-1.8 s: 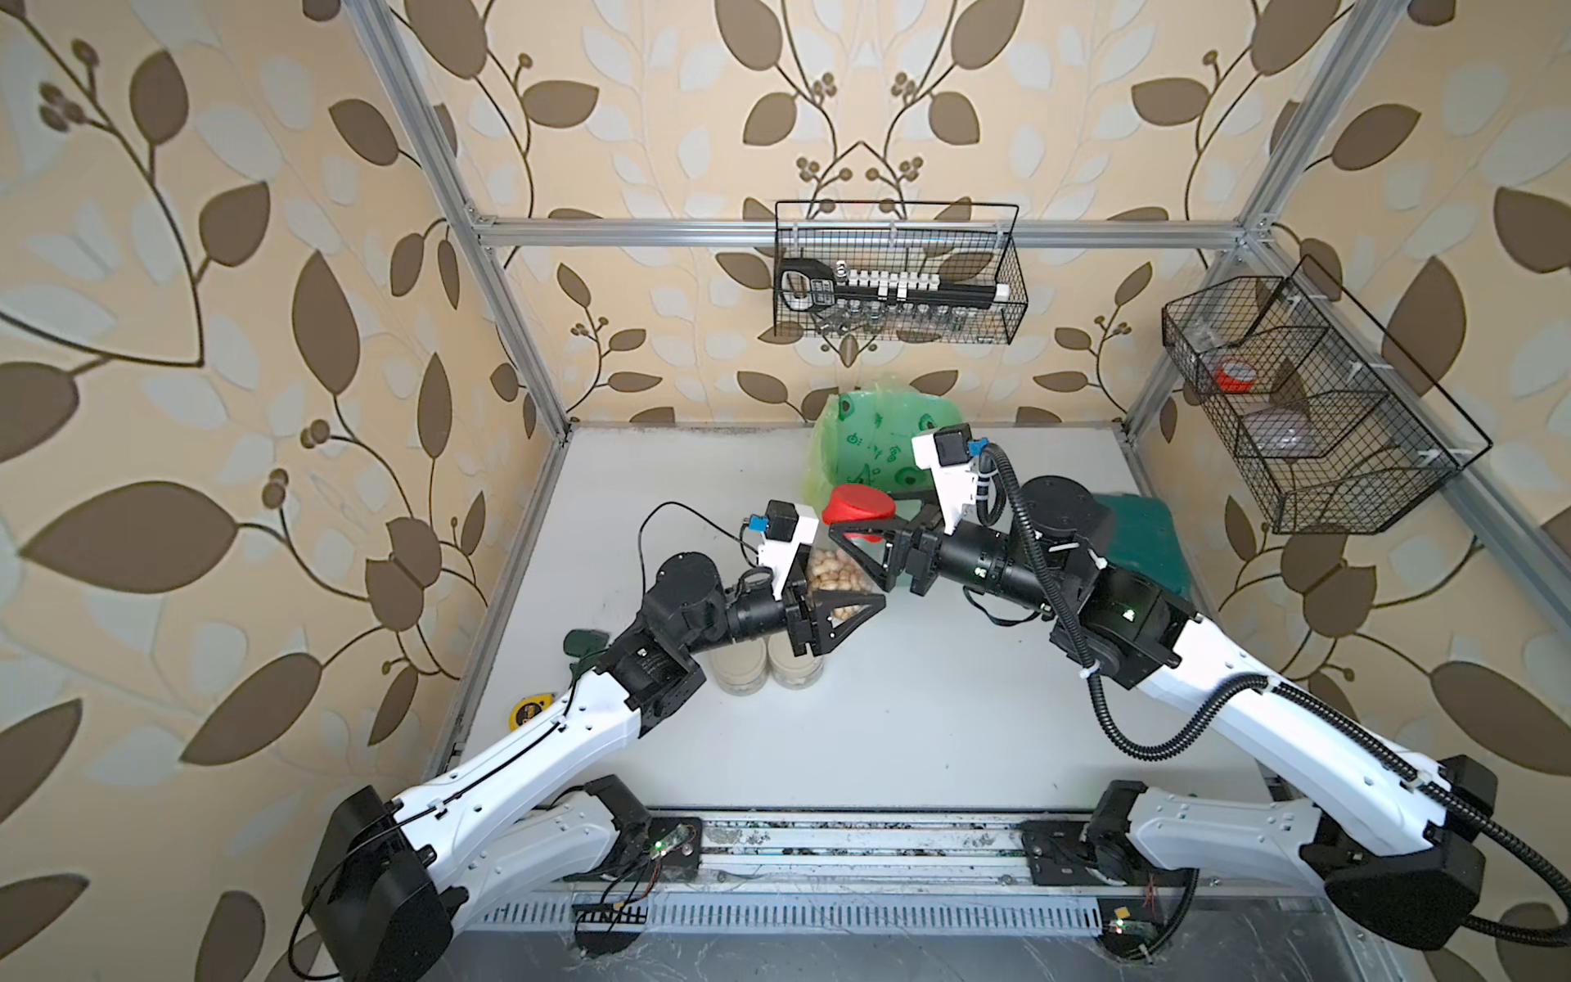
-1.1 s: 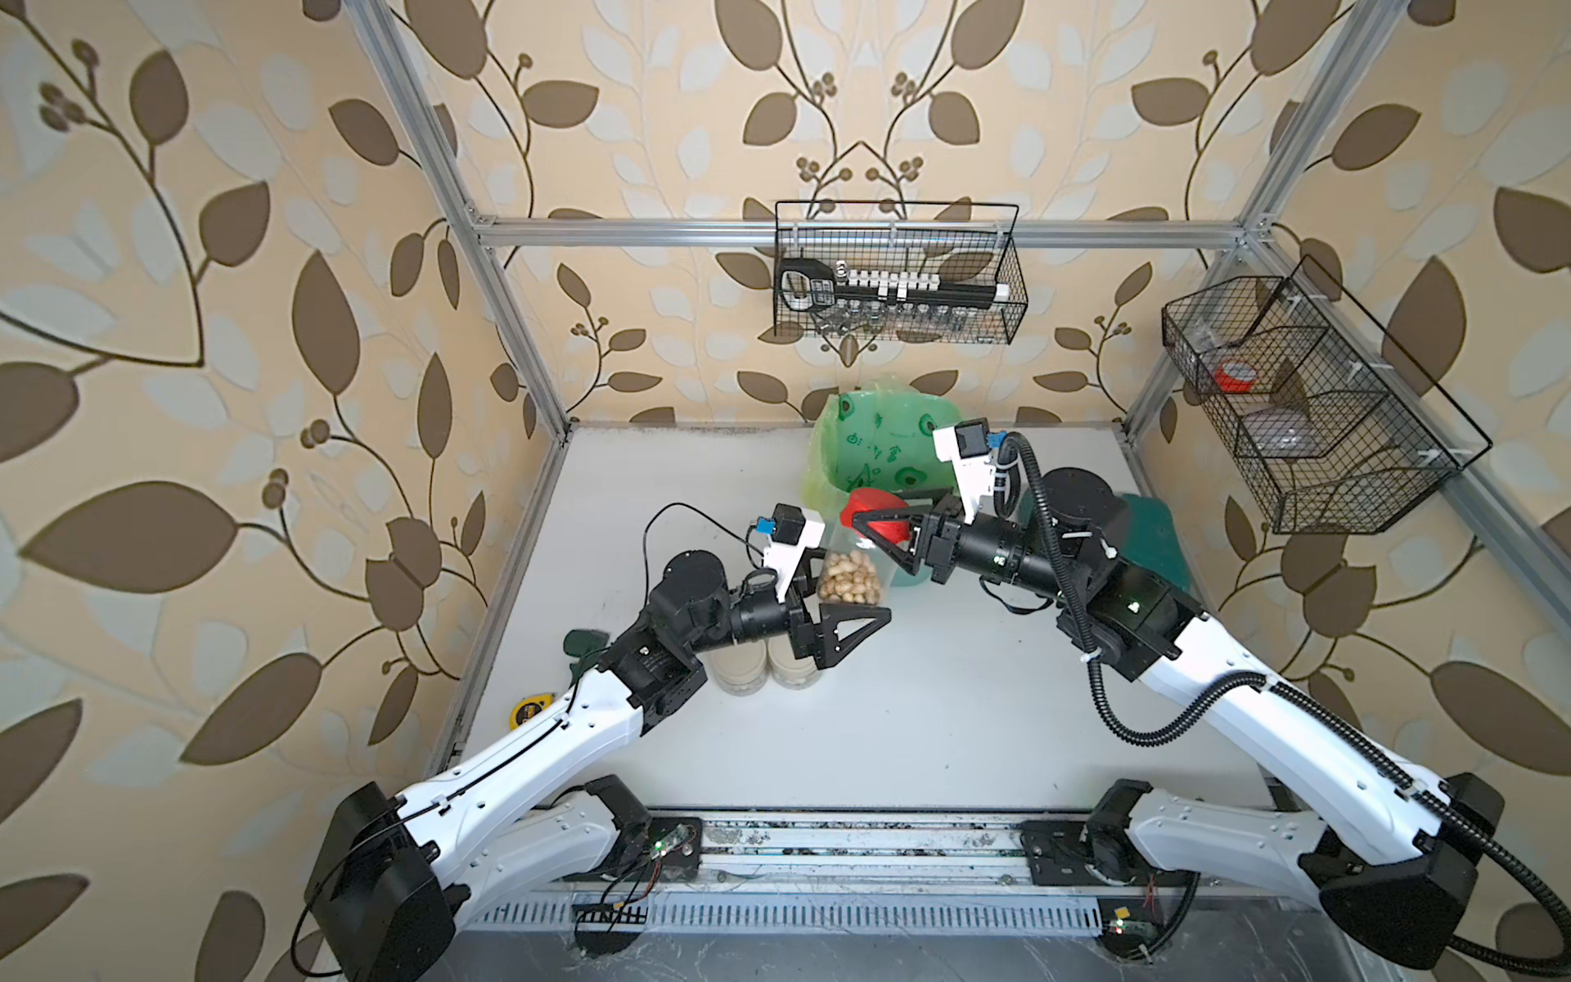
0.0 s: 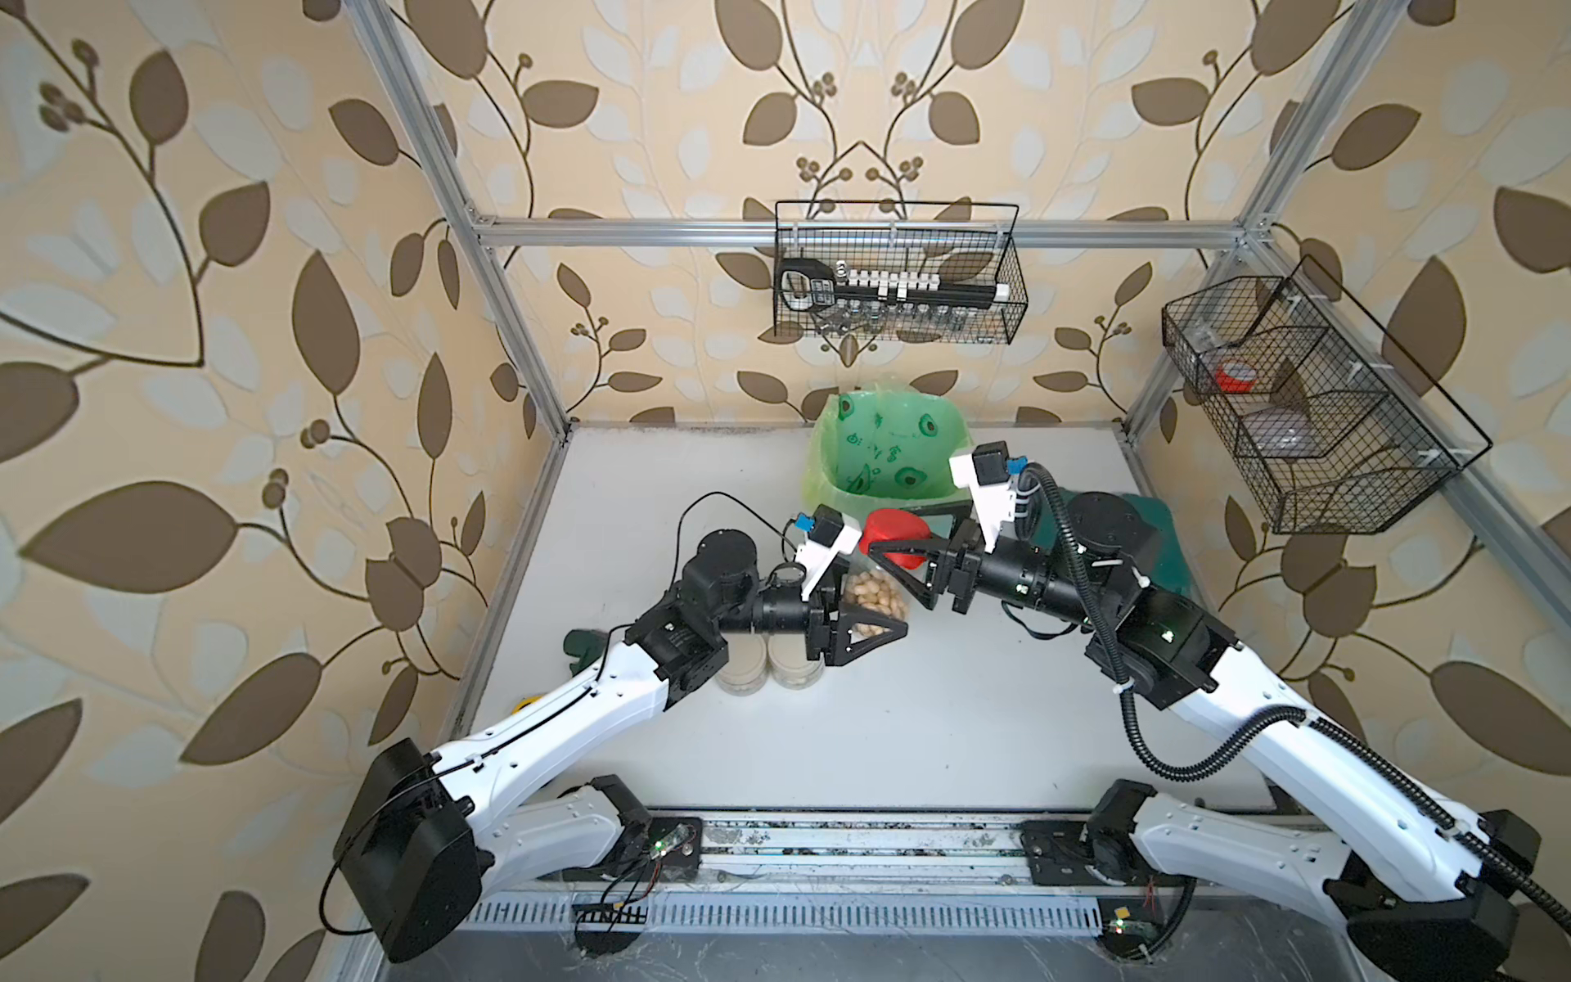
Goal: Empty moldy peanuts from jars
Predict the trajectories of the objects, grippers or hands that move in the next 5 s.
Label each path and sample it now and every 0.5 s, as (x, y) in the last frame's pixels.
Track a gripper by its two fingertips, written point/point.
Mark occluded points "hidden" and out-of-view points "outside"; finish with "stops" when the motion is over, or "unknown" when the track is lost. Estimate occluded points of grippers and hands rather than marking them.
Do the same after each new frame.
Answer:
clear plastic peanut jar: (876, 577) (874, 574) (876, 574) (881, 592) (864, 570) (853, 562) (846, 556) stops
red jar lid: (896, 538) (891, 535) (898, 540) (916, 557) (891, 530) (876, 523) (865, 517) stops
robot's left gripper: (891, 587)/(903, 624) (884, 585)/(900, 621) (886, 588)/(900, 624) (902, 605)/(900, 647) (882, 579)/(892, 620) (872, 575)/(886, 616) (862, 566)/(880, 604) stops
robot's right gripper: (870, 548)/(895, 518) (864, 531)/(891, 514) (874, 536)/(892, 517) (902, 569)/(909, 531) (871, 569)/(903, 531) (868, 562)/(900, 535) (885, 556)/(914, 534) (865, 558)/(896, 534) (858, 546)/(892, 525) (873, 523)/(907, 507) (862, 530)/(905, 504)

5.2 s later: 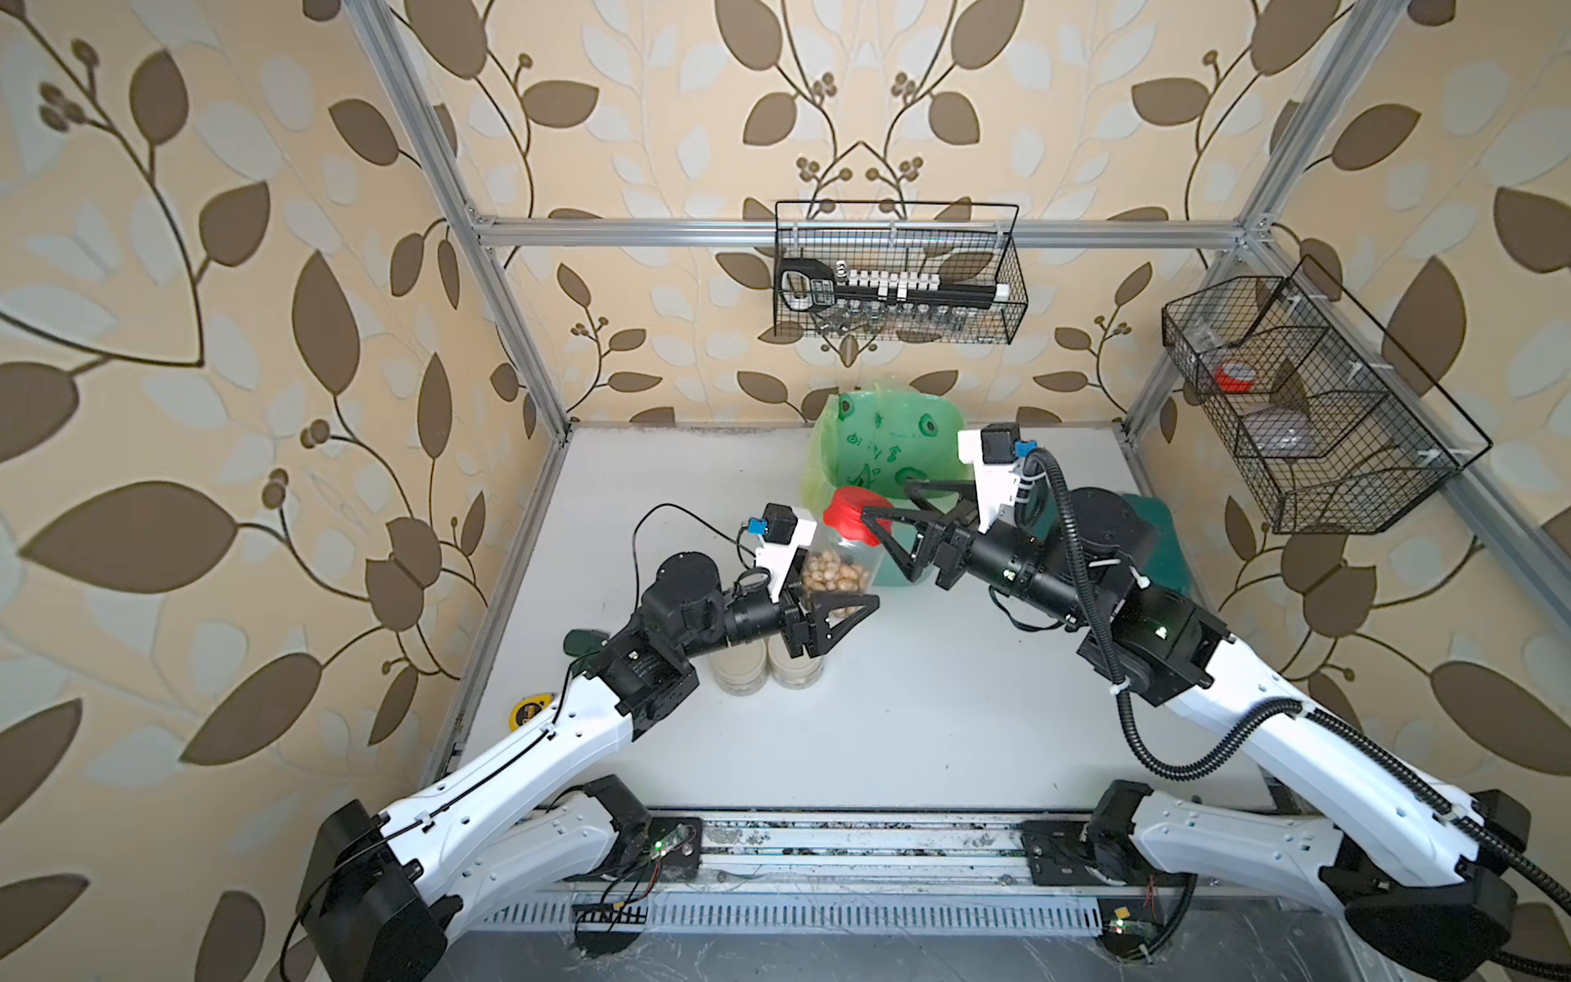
clear plastic peanut jar: (842, 557) (845, 562) (855, 562) (880, 562) (883, 568) (879, 571) (879, 575) (886, 585) (897, 602) (889, 581) (871, 560)
red jar lid: (857, 516) (864, 521) (879, 523) (913, 525) (920, 533) (910, 533) (906, 534) (914, 543) (933, 560) (951, 591) (979, 636)
robot's left gripper: (853, 565)/(876, 600) (857, 568)/(877, 605) (869, 573)/(885, 610) (899, 577)/(902, 617) (906, 587)/(900, 627) (898, 583)/(906, 625) (892, 584)/(904, 625) (901, 602)/(907, 641) (915, 623)/(907, 662) (898, 593)/(905, 631) (873, 582)/(894, 614)
robot's right gripper: (864, 512)/(902, 488) (836, 523)/(855, 505) (858, 526)/(870, 509) (899, 537)/(900, 513) (904, 549)/(901, 517) (878, 532)/(899, 494) (865, 515)/(884, 500) (885, 537)/(891, 517) (907, 569)/(900, 535) (931, 554)/(936, 500) (913, 536)/(948, 514)

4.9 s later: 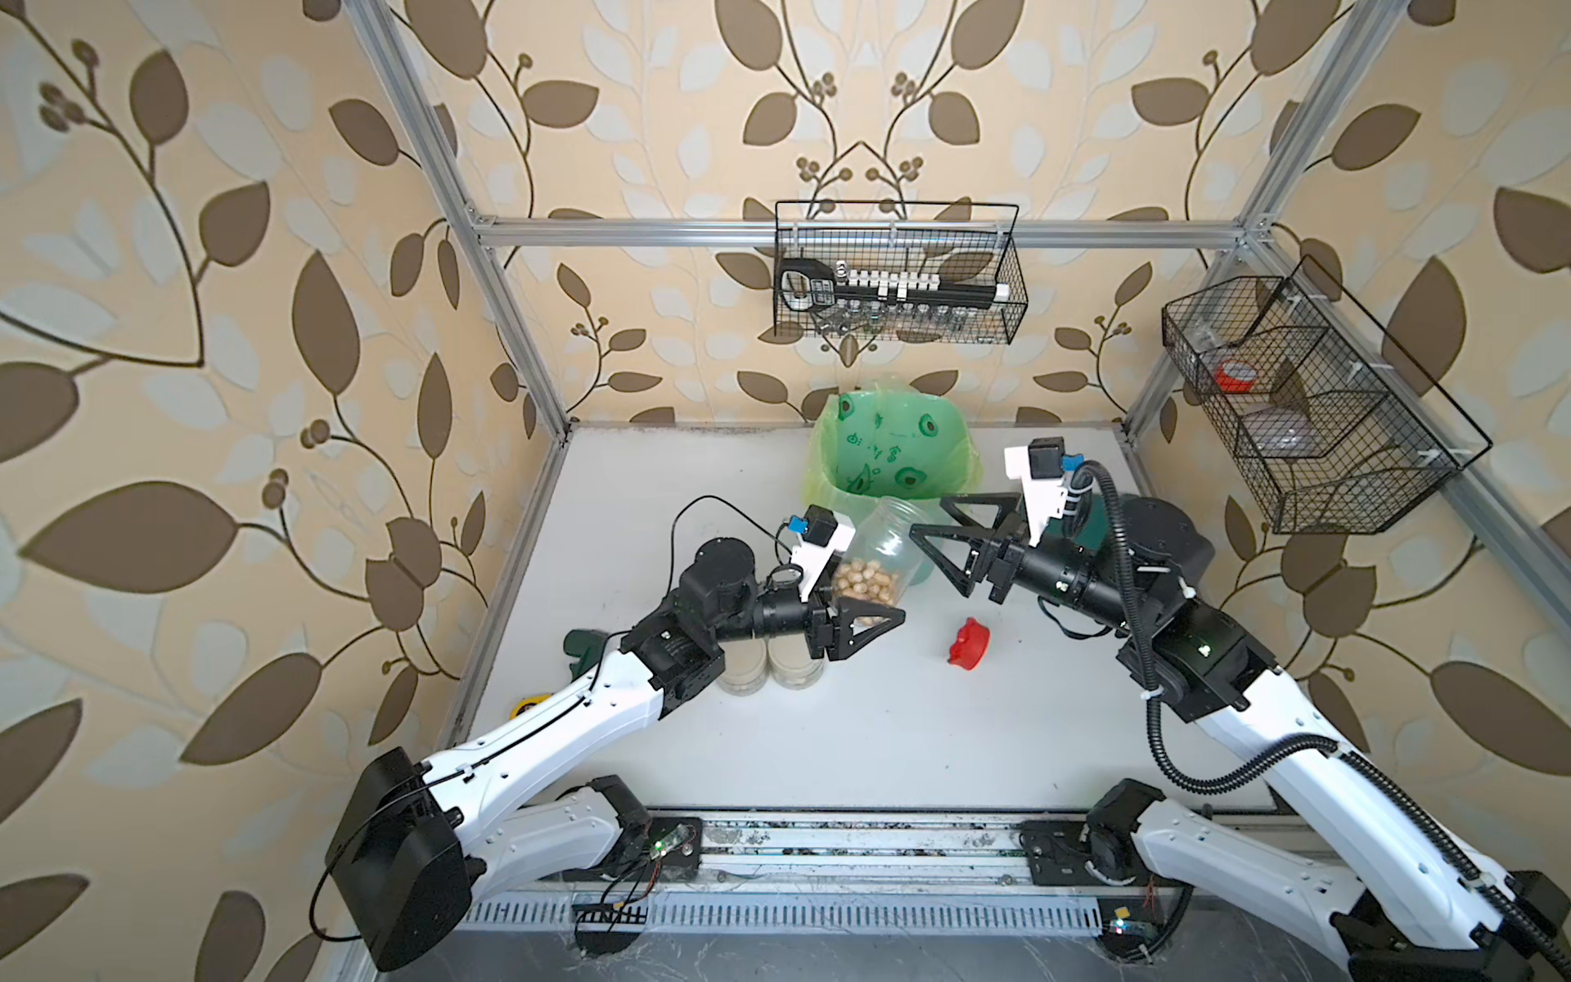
clear plastic peanut jar: (879, 557) (840, 572) (830, 579) (824, 583) (827, 582) (827, 582) (823, 584) (824, 582) (843, 568) (881, 539) (914, 472)
red jar lid: (970, 643) (1019, 609) (1041, 624) (1039, 624) (1038, 624) hidden hidden hidden hidden (1038, 624) (1038, 624)
robot's left gripper: (883, 578)/(901, 613) (840, 587)/(867, 618) (828, 592)/(856, 624) (821, 595)/(850, 627) (836, 600)/(857, 636) (847, 602)/(859, 640) (846, 598)/(854, 642) (850, 602)/(855, 648) (852, 605)/(858, 650) (837, 601)/(857, 662) (813, 596)/(844, 654)
robot's right gripper: (913, 529)/(941, 501) (951, 535)/(994, 528) (1026, 552)/(1060, 561) (1016, 575)/(1043, 582) (982, 590)/(998, 567) (869, 646)/(863, 585) (834, 646)/(830, 579) (800, 634)/(797, 565) (789, 605)/(791, 561) (821, 565)/(838, 529) (877, 426)/(921, 408)

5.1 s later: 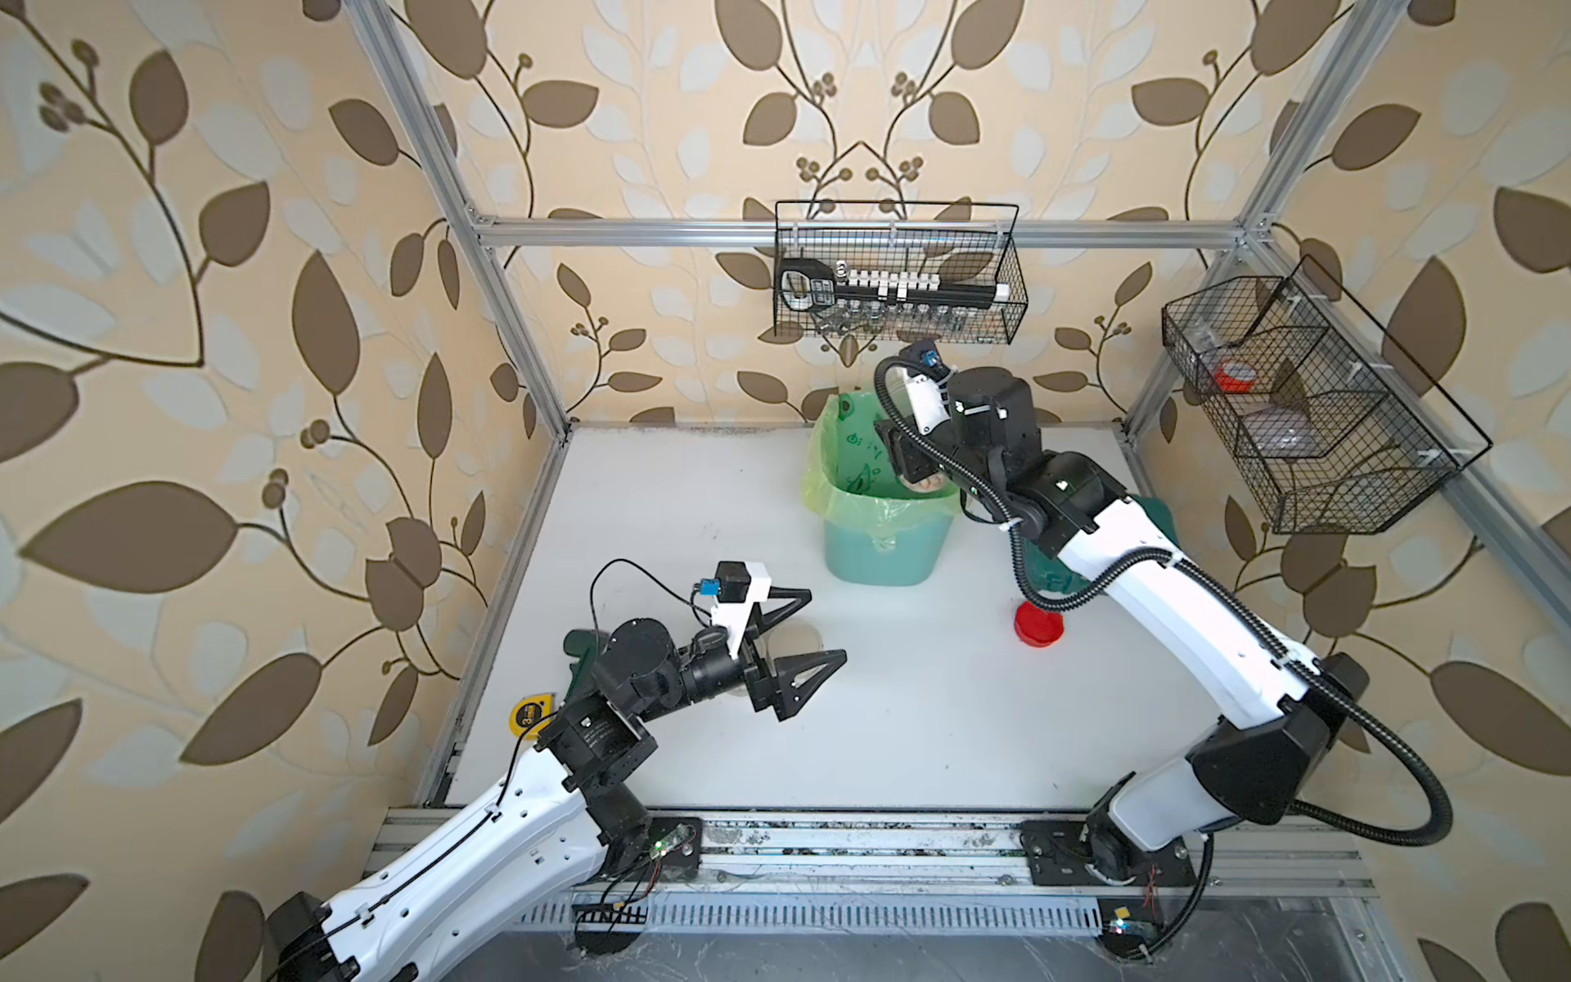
clear plastic peanut jar: (920, 457) (923, 447) (932, 436) (932, 426) (929, 416) (935, 405) (945, 403) (952, 408) (1019, 444) (1011, 560) (1008, 615)
robot's left gripper: (810, 595)/(843, 653) (803, 594)/(839, 651) (803, 594)/(839, 651) (802, 595)/(838, 651) (800, 595)/(836, 652) (799, 595)/(835, 652) (797, 597)/(833, 655) (800, 597)/(836, 654) (802, 598)/(838, 654) (805, 586)/(845, 632) (826, 584)/(865, 620)
robot's right gripper: (880, 424)/(925, 402) (891, 450)/(914, 410) (911, 444)/(909, 405) (919, 435)/(906, 398) (921, 430)/(901, 396) (927, 422)/(903, 390) (924, 412)/(904, 377) (918, 405)/(938, 361) (970, 432)/(1015, 399) (964, 572)/(996, 540) (969, 619)/(1002, 597)

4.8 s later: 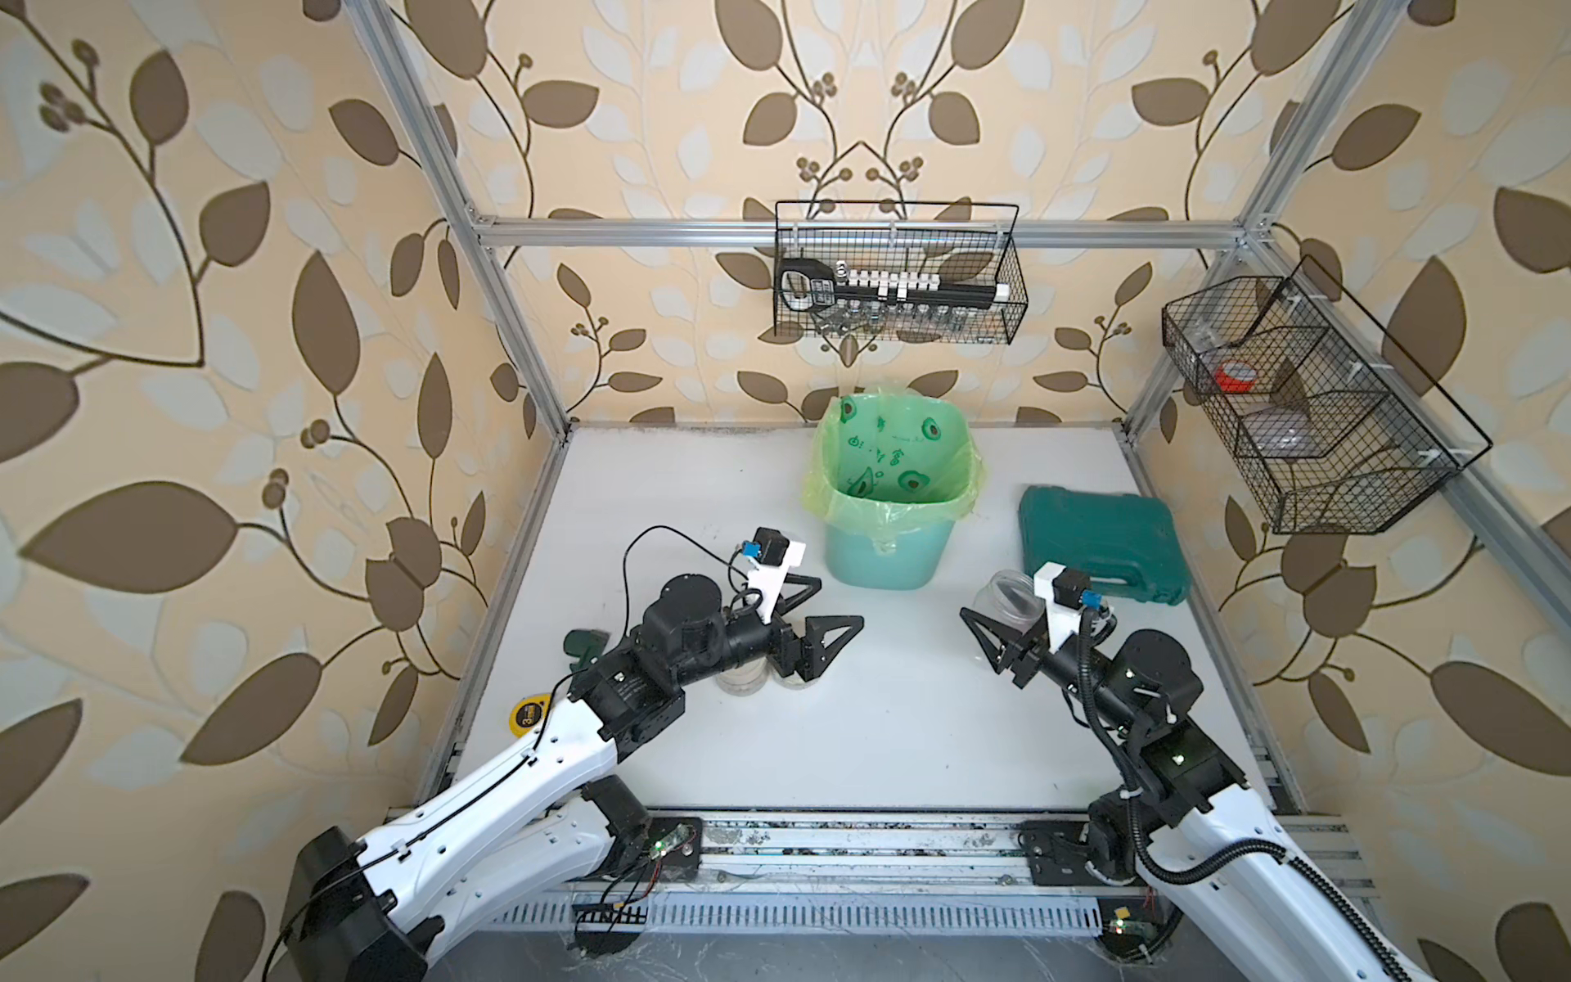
robot's right gripper: (964, 610)/(995, 582) (975, 613)/(1010, 596) (967, 607)/(1004, 597) (958, 601)/(998, 594) (958, 606)/(998, 604) (968, 588)/(1010, 590) (963, 581)/(1005, 585) (955, 587)/(997, 589) (955, 589)/(999, 591) (947, 587)/(1011, 591) (965, 584)/(1028, 594)

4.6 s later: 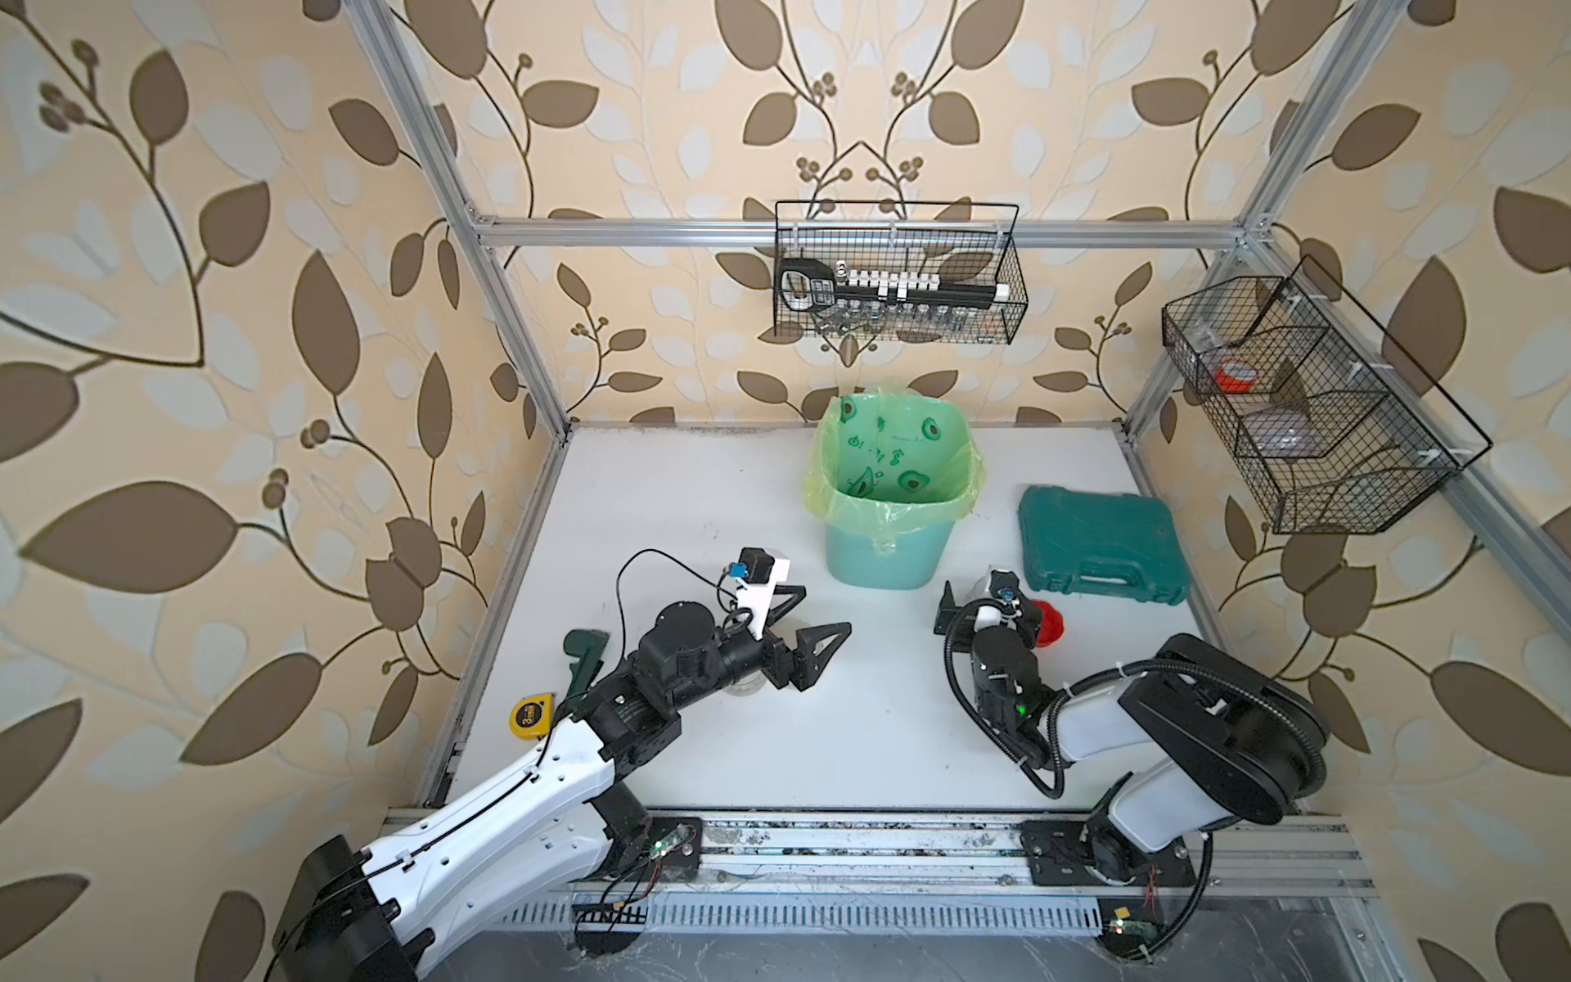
peanut jar with beige lid: (795, 653) (795, 653) (795, 653) (795, 653) (795, 653) (795, 653) (803, 645) hidden hidden (847, 638) (879, 616)
robot's left gripper: (806, 592)/(848, 627) (805, 591)/(848, 627) (768, 588)/(820, 615) (685, 594)/(747, 596) (672, 596)/(730, 589) (676, 597)/(734, 592) (679, 598)/(736, 593) (682, 599)/(739, 595) (684, 600)/(741, 596) (689, 598)/(745, 596) (730, 588)/(780, 604)
robot's right gripper: (949, 585)/(1013, 590) (971, 584)/(1033, 595) (975, 584)/(1036, 592) (825, 684)/(872, 642) (778, 700)/(824, 656) (769, 661)/(819, 628) (766, 642)/(819, 616) (797, 640)/(853, 620) (793, 627)/(849, 608) (802, 631)/(848, 615) (847, 610)/(892, 594)

